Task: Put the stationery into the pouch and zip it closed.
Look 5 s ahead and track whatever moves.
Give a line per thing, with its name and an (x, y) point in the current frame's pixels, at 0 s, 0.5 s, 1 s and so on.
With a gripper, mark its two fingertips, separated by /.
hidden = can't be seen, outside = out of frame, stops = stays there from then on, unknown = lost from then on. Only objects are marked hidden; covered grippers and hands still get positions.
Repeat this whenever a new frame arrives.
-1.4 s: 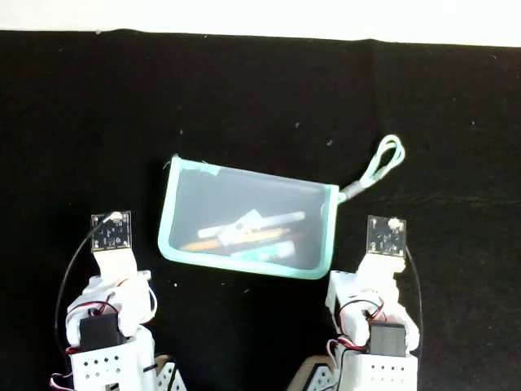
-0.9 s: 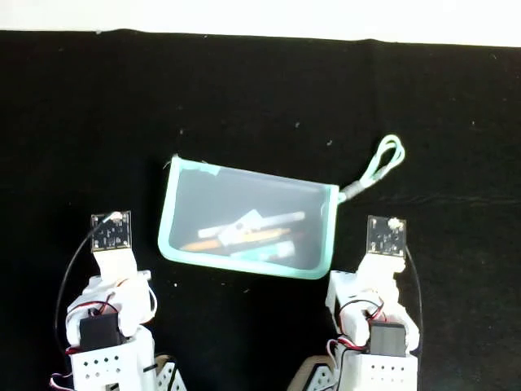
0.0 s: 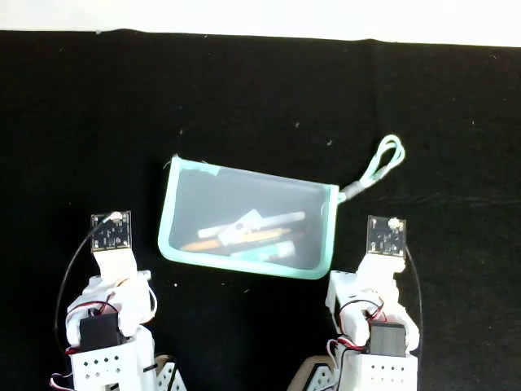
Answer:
left gripper: (125, 275)/(133, 275) (124, 254)/(131, 254) (123, 233)/(129, 233) (120, 214)/(126, 214) (110, 204)/(116, 203) (95, 193)/(109, 191) (81, 172)/(123, 167) (95, 182)/(159, 183) (109, 198)/(178, 203) (117, 201)/(177, 207) (132, 208)/(174, 214)
right gripper: (343, 275)/(350, 275) (343, 258)/(349, 258) (343, 241)/(349, 241) (343, 229)/(349, 229) (353, 225)/(359, 225) (367, 205)/(373, 204) (364, 172)/(370, 170) (358, 156)/(364, 155) (369, 147)/(375, 146) (387, 137)/(402, 138) (393, 141)/(419, 145)

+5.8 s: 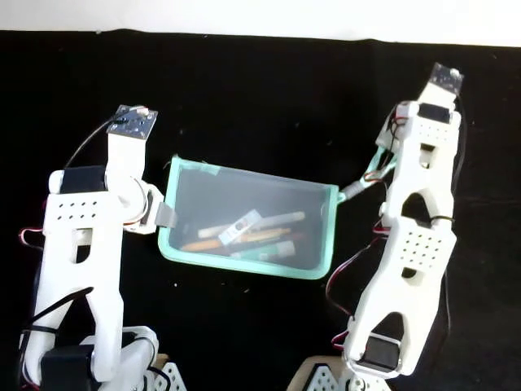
clear zipper pouch with mint trim: (249, 218) (249, 218) (250, 218) (251, 218) (259, 218) (279, 216) (276, 212) (250, 212) (210, 216) (173, 235) (161, 243)
left gripper: (142, 212)/(176, 218) (142, 212)/(176, 218) (142, 212)/(176, 218) (138, 207)/(176, 213) (141, 204)/(182, 211) (162, 217)/(201, 227) (174, 228)/(209, 239) (121, 218)/(162, 220) (48, 187)/(95, 175) (20, 171)/(68, 154) (20, 162)/(73, 149)
right gripper: (382, 149)/(408, 156) (379, 153)/(398, 160) (391, 154)/(398, 158) (408, 138)/(414, 141) (411, 88)/(418, 89) (400, 27)/(408, 26) (317, 8)/(327, 3) (224, 30)/(236, 23) (175, 55)/(188, 44) (152, 64)/(166, 51) (144, 61)/(158, 48)

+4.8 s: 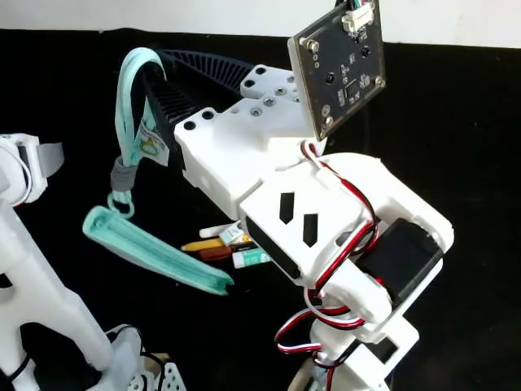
clear zipper pouch with mint trim: (155, 253) (167, 234) (166, 236) (166, 234) (164, 236) (153, 227) (141, 218) (176, 210) (223, 202) (222, 196) (209, 190)
left gripper: (16, 169)/(64, 152) (26, 155)/(84, 148) (37, 159)/(94, 158) (53, 168)/(104, 172) (88, 183)/(122, 191) (86, 181)/(109, 186) (84, 180)/(95, 182) (72, 169)/(81, 169) (58, 156)/(66, 155) (58, 147)/(80, 145) (62, 140)/(100, 135)
right gripper: (144, 64)/(159, 51) (144, 57)/(158, 46) (146, 55)/(160, 44) (156, 49)/(169, 39) (159, 54)/(172, 45) (194, 41)/(206, 33) (230, 28)/(241, 21) (253, 17)/(264, 11) (274, 8)/(285, 2) (233, 20)/(243, 9) (176, 38)/(186, 21)

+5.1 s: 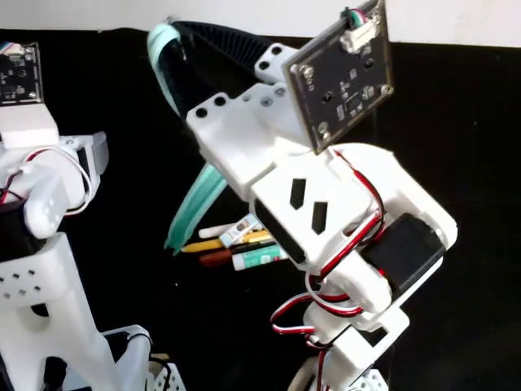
clear zipper pouch with mint trim: (207, 189) (180, 217) (161, 243) (168, 257) (158, 274) (158, 277) (158, 275) (160, 270) (149, 271) (134, 276) (125, 283)
left gripper: (63, 138)/(104, 134) (46, 120)/(95, 113) (34, 109)/(91, 100) (42, 128)/(105, 121) (39, 146)/(102, 141) (24, 166)/(81, 164) (52, 200)/(101, 197) (83, 234)/(112, 234) (85, 246)/(100, 246) (56, 269)/(66, 265) (16, 292)/(32, 283)
right gripper: (165, 42)/(174, 23) (129, 51)/(135, 28) (100, 58)/(105, 32) (103, 64)/(108, 38) (111, 87)/(115, 64) (115, 95)/(119, 73) (124, 88)/(131, 68) (147, 67)/(156, 48) stops

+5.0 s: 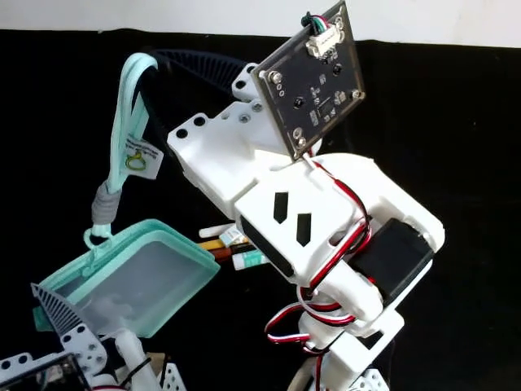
clear zipper pouch with mint trim: (125, 283) (204, 224) (176, 218) (192, 209) (202, 204) (205, 204) (202, 205) (201, 205) (202, 205) (201, 205) (198, 212)
left gripper: (16, 292)/(32, 283) (0, 261)/(0, 242) (7, 204)/(46, 195) (15, 146)/(67, 136) (40, 97)/(100, 90) (69, 72)/(132, 68) (93, 72)/(153, 74) (115, 82)/(171, 90) (133, 91)/(184, 103) (156, 104)/(188, 115) (163, 126)/(177, 132)
right gripper: (145, 68)/(155, 51) (202, 24)/(211, 9) (202, 23)/(212, 7) (203, 23)/(212, 7) (189, 25)/(199, 9) (171, 32)/(180, 16) (164, 36)/(173, 19) (165, 36)/(174, 20) (165, 39)/(175, 23) stops

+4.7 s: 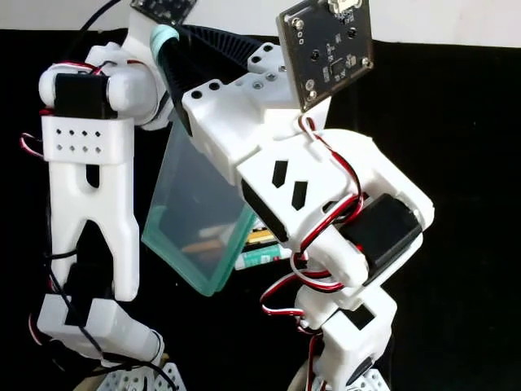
clear zipper pouch with mint trim: (200, 205) (196, 217) (178, 211) (159, 204) (158, 150) (171, 137) (181, 136) (183, 139) (184, 139) (185, 135) (186, 126)
left gripper: (167, 110)/(186, 120) (161, 136)/(171, 140) (137, 152)/(147, 156) (113, 167)/(123, 171) (103, 138)/(112, 140) (113, 129)/(122, 131) (123, 130)/(132, 131) (126, 134)/(135, 135) (128, 133)/(137, 134) (129, 126)/(138, 127) (128, 106)/(137, 107)
right gripper: (165, 41)/(176, 25) (165, 41)/(176, 25) (195, 25)/(206, 15) (225, 10)/(236, 4) (240, 3)/(251, 0) (273, 8)/(284, 3) (311, 14)/(322, 8) (351, 20)/(362, 15) (360, 47)/(374, 43) (321, 106)/(344, 102) (296, 147)/(326, 143)

